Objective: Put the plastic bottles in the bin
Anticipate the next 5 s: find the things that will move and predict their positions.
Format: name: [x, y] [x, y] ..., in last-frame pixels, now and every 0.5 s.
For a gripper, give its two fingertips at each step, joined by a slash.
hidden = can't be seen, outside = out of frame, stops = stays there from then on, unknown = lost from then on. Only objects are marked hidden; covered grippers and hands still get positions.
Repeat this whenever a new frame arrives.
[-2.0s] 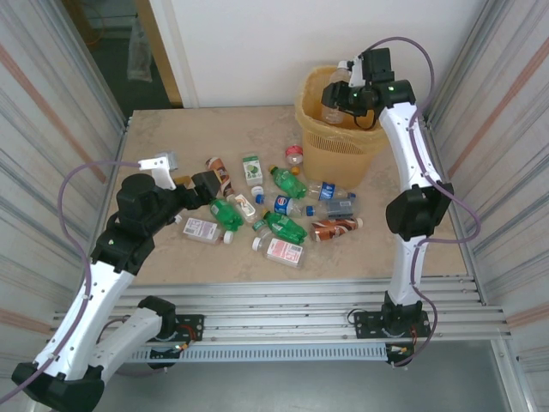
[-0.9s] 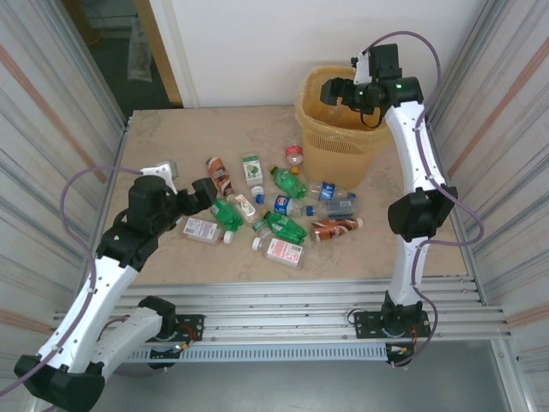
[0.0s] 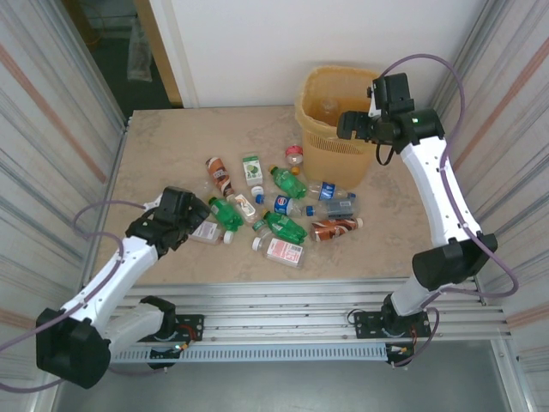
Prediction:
square bottle with pale label: [206, 231] [206, 231] [205, 232] [204, 235] [202, 240] [206, 221] [209, 212] [212, 210] [213, 209] [234, 187] [270, 145]
robot's left gripper: [180, 232]/[201, 210] [182, 239]/[201, 216] [186, 238]/[204, 216] [188, 240]/[202, 222] [186, 243]/[198, 225] [189, 219]/[199, 201] [195, 208]/[204, 191] [197, 207]/[206, 190] [194, 209]/[207, 184] [175, 198]/[193, 178] [168, 205]/[190, 189]
robot's right gripper: [347, 128]/[380, 131] [347, 136]/[381, 138] [342, 138]/[375, 140] [336, 137]/[369, 139] [321, 145]/[349, 148] [259, 178]/[279, 175] [219, 210]/[236, 204] [204, 215]/[216, 212] [206, 214]/[215, 212] [229, 197]/[238, 196] [264, 155]/[275, 153]

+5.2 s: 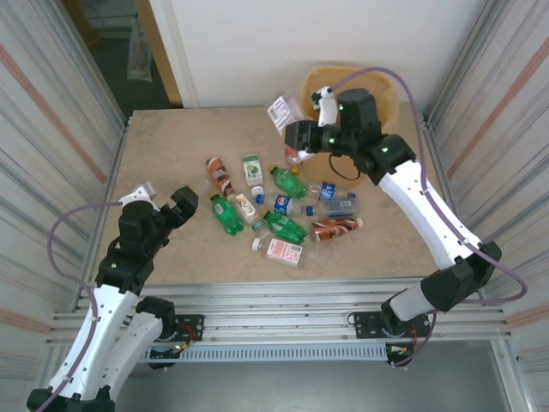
small clear bottle: hidden hidden [329, 113] hidden hidden [324, 112] [323, 114] [321, 116] [320, 117] [320, 118] [319, 123]
square bottle with pale label: [289, 123] [317, 98] [339, 82] [335, 104] [334, 106] hidden hidden hidden hidden hidden hidden
robot's left gripper: [170, 208]/[191, 191] [171, 212]/[193, 195] [171, 218]/[193, 201] [172, 219]/[194, 202] [172, 219]/[194, 202] [172, 220]/[194, 203] [172, 220]/[194, 203] [169, 221]/[194, 206] [172, 200]/[203, 194] [172, 195]/[202, 196] [176, 195]/[204, 199]
robot's right gripper: [285, 132]/[296, 132] [333, 85]/[344, 88] [333, 86]/[343, 90] [330, 110]/[340, 114] [329, 113]/[339, 115] [327, 115]/[340, 118] [326, 119]/[343, 122] [336, 92]/[356, 95] [349, 100]/[374, 104] [361, 121]/[391, 127] [363, 125]/[394, 133]

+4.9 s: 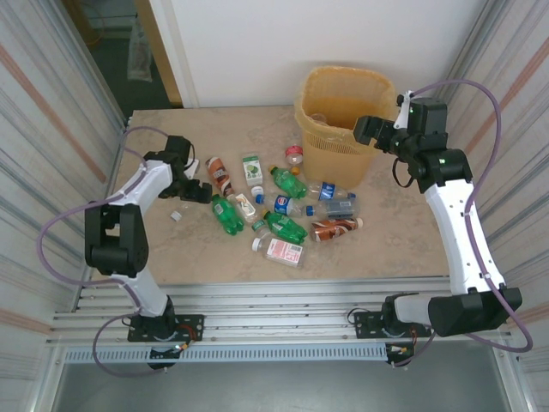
clear bottle with white cap: [194, 198] [194, 198] [189, 197] [184, 197] [189, 189] [206, 179] [222, 165] [225, 159] [228, 157] [231, 156] [234, 156]
robot's left gripper: [176, 195]/[204, 199] [175, 194]/[202, 198] [178, 200]/[198, 202] [179, 201]/[195, 202] [180, 199]/[196, 198] [206, 182]/[217, 178] [223, 167]/[232, 163] [224, 162]/[233, 158] [229, 160]/[237, 156] [232, 161]/[239, 156] [232, 164]/[244, 156]
robot's right gripper: [363, 125]/[395, 132] [362, 128]/[393, 136] [361, 131]/[392, 139] [358, 132]/[389, 140] [357, 134]/[387, 143] [335, 137]/[363, 142] [289, 165]/[312, 163] [254, 187]/[271, 179] [236, 194]/[245, 190] [232, 187]/[235, 185] [232, 187]/[236, 185]

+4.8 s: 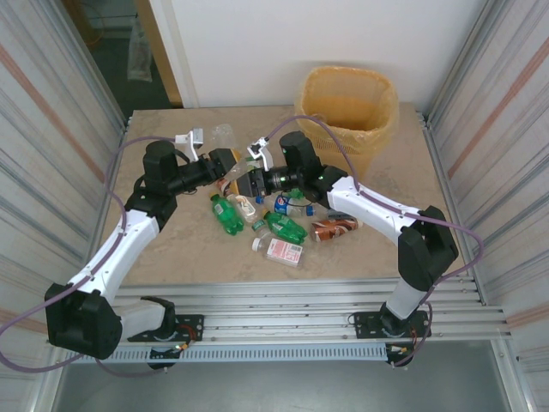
clear bottle with white cap: [231, 156] [237, 156] [246, 158] [283, 134] [321, 107] [337, 98] [348, 96] hidden hidden hidden hidden
robot's left gripper: [232, 161]/[239, 156] [231, 164]/[245, 156] [227, 147]/[243, 141] [204, 147]/[225, 142] [191, 166]/[216, 162] [191, 172]/[216, 167] [192, 174]/[216, 169] [191, 174]/[216, 169] [191, 175]/[216, 170] [192, 178]/[217, 172] [189, 181]/[214, 172]
robot's right gripper: [232, 187]/[236, 186] [236, 188]/[241, 187] [243, 187]/[248, 185] [268, 178]/[275, 177] [341, 113]/[349, 114] [346, 111]/[354, 111] [349, 121]/[356, 120] [350, 127]/[358, 125] [345, 127]/[362, 122] [347, 106]/[371, 100] [345, 96]/[382, 88]

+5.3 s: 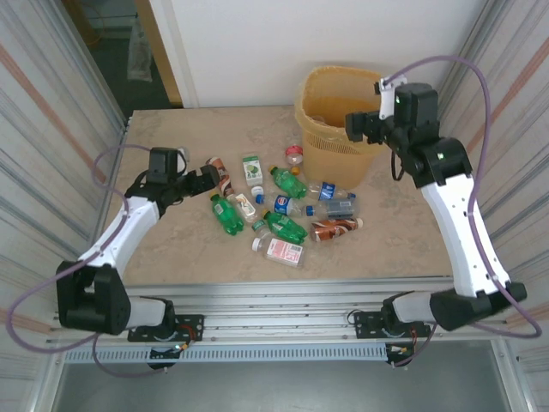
brown coffee bottle: [220, 178] [220, 178] [220, 178] [219, 179] [216, 176] [213, 170] [210, 163] [208, 158] [208, 160] [209, 164] [209, 166]
green bottle with yellow cap: [226, 215] [226, 215] [226, 215] [225, 215] [222, 217] [213, 223] [200, 231] [189, 238] [184, 240] [194, 234] [205, 228]
robot's left gripper: [190, 186]/[215, 176] [198, 173]/[223, 164] [205, 171]/[227, 163] [208, 180]/[226, 172] [210, 176]/[223, 171] [201, 158]/[214, 151] [203, 153]/[215, 146] [201, 152]/[214, 145] [202, 154]/[214, 147] [203, 157]/[215, 150] [205, 160]/[216, 154]
robot's right gripper: [355, 117]/[394, 110] [369, 128]/[409, 127] [365, 134]/[403, 134] [361, 140]/[398, 140] [357, 141]/[393, 141] [354, 141]/[390, 140] [331, 149]/[365, 144] [298, 161]/[329, 152] [296, 160]/[328, 152] [286, 162]/[316, 154] [253, 173]/[280, 166]

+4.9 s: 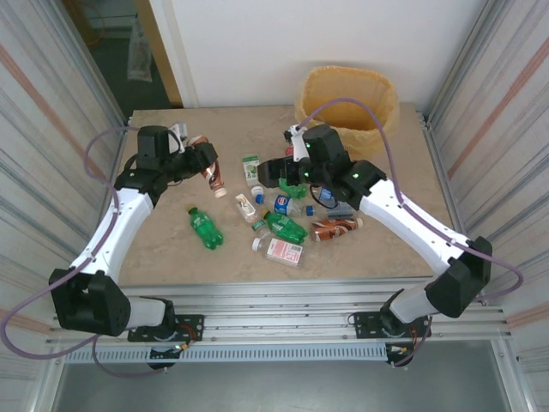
brown coffee bottle: [208, 166] [212, 169] [213, 170] [212, 170] [217, 166] [243, 149] [287, 117] [331, 84] [355, 73] [350, 94] [346, 125]
green bottle with yellow cap: [205, 227] [204, 229] [197, 233] [191, 236] [196, 233] [200, 232] [197, 233] stops
robot's left gripper: [204, 159]/[216, 152] [210, 165]/[220, 157] [212, 166]/[221, 158] [212, 164]/[221, 157] [204, 168]/[220, 152] [176, 166]/[195, 152] [160, 186]/[185, 172] [150, 211]/[178, 198] [154, 224]/[182, 210] [159, 230]/[188, 216] [165, 232]/[192, 218]
robot's right gripper: [261, 170]/[289, 162] [221, 194]/[242, 184] [211, 193]/[225, 186] [213, 190]/[222, 187] [214, 189]/[222, 185] [241, 174]/[250, 170] [289, 122]/[300, 119] [341, 82]/[353, 81] [349, 97]/[359, 98] [345, 112]/[355, 112] [334, 116]/[352, 115]

